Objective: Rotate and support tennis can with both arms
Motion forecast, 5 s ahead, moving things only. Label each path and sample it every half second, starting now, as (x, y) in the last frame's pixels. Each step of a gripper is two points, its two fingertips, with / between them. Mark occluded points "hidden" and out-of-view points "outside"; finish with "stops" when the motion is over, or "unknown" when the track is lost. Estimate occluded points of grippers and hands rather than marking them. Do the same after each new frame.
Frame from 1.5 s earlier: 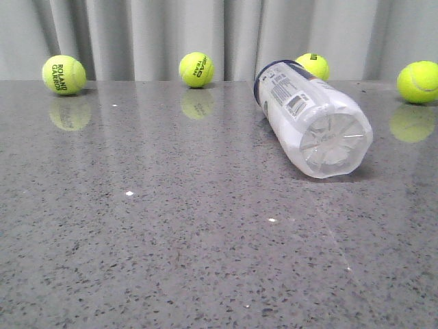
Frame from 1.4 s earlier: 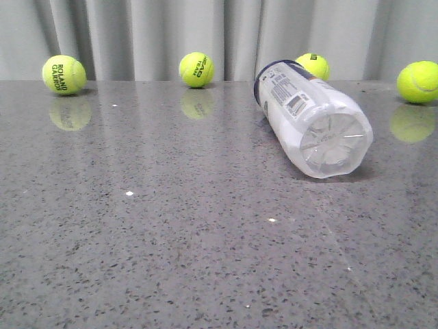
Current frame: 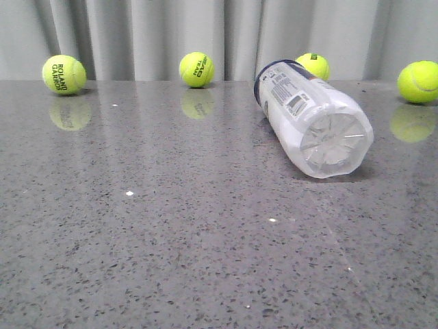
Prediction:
white tennis ball can: (311, 117) (311, 117) (311, 117) (311, 117) (312, 116) (314, 115) (307, 107) (270, 71) (256, 64) (255, 84) (253, 102)
robot's right gripper: outside outside outside outside/(398, 10) (263, 66)/(312, 82) (259, 95)/(306, 109) (258, 82)/(298, 93) (221, 55)/(233, 47) (222, 77)/(217, 60) (223, 95)/(216, 78) (221, 115)/(214, 97)

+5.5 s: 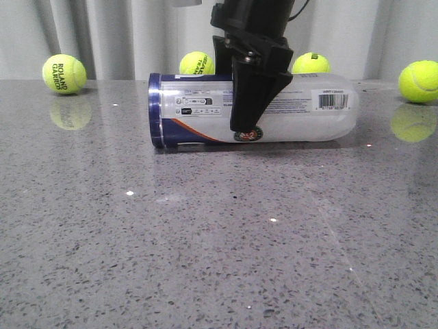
robot's right gripper: (219, 116)/(211, 95) (231, 60)/(227, 39) outside (413, 1)/(413, 1) outside outside outside outside stops

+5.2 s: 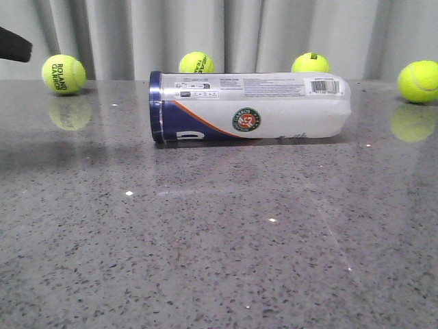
white tennis ball can: (250, 106) (250, 106) (250, 106) (253, 104) (260, 97) (257, 64) (227, 13) (141, 32) (139, 45) (163, 46) (183, 41)
robot's left gripper: (11, 44)/outside (109, 82)/(136, 43) (150, 106)/(175, 70) (164, 92)/(185, 58) (179, 69)/(182, 63) (187, 38)/(188, 34) outside outside outside outside outside

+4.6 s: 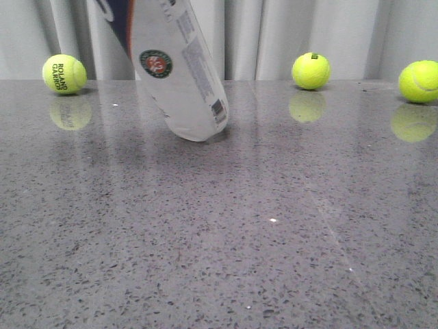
white tennis ball can: (168, 45) (187, 40) (202, 39) (208, 38) stops

